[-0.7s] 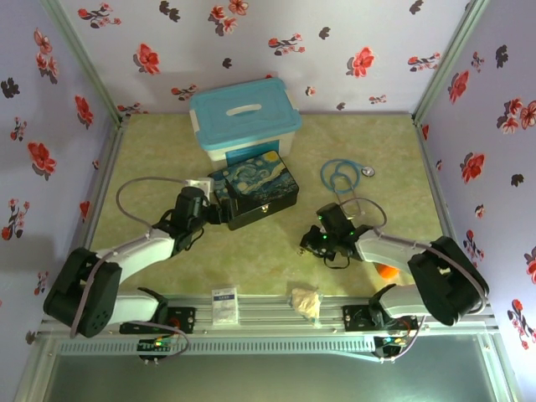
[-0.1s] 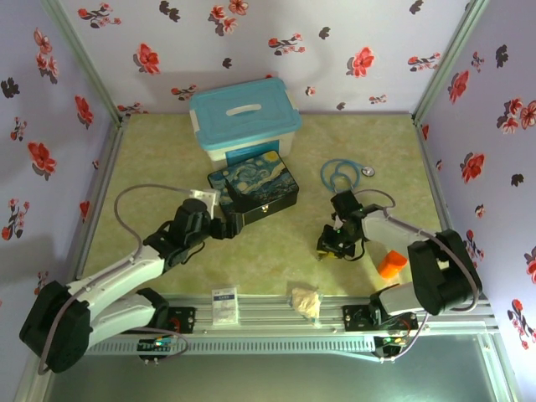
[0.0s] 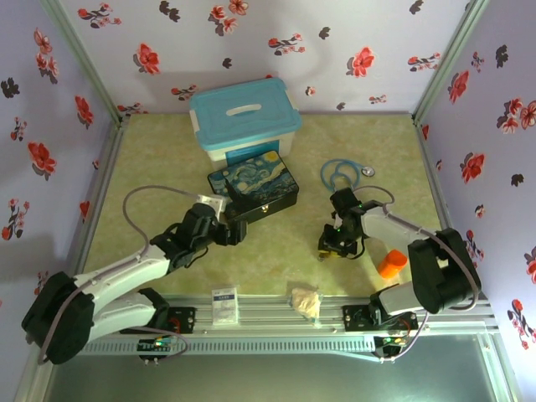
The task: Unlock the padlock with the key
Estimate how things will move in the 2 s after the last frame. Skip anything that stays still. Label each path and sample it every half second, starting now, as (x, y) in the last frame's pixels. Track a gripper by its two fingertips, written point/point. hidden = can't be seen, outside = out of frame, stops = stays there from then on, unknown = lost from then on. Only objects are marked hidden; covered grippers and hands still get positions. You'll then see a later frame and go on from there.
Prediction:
robot's left gripper: (216, 218)/(243, 223) (212, 225)/(240, 228) (198, 213)/(226, 212) (147, 195)/(178, 188) (134, 199)/(163, 191)
robot's right gripper: (323, 250)/(330, 253) (326, 245)/(336, 247) (331, 223)/(353, 226) (368, 194)/(398, 205) (367, 186)/(396, 194)

